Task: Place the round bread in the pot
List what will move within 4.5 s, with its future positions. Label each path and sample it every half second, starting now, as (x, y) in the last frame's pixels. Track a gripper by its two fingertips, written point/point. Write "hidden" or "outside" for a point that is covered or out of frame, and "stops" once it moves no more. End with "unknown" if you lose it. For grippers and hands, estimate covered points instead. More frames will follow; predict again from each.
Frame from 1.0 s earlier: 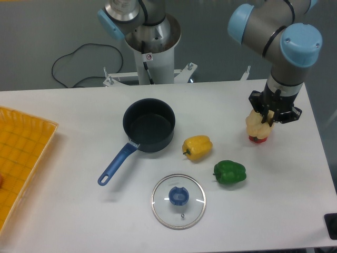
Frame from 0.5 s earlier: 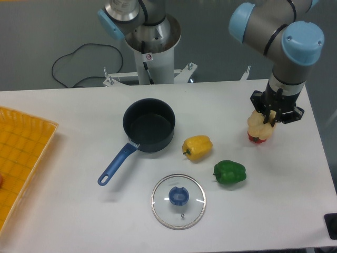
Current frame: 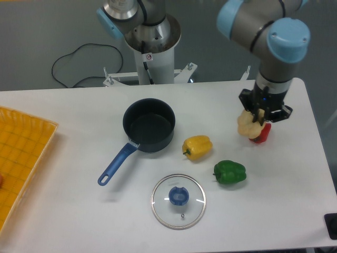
round bread roll: (250, 124) (218, 115) (189, 111) (164, 110) (153, 116) (152, 122) (147, 123) stops
gripper: (263, 125)/(255, 121) (230, 115)/(222, 111) (196, 109)/(189, 105) (172, 107)/(166, 103) (161, 113)/(155, 109) (161, 120)/(155, 116) (164, 125)/(149, 115) (167, 128)/(146, 114) (190, 135)/(166, 123) (219, 152)/(194, 136)

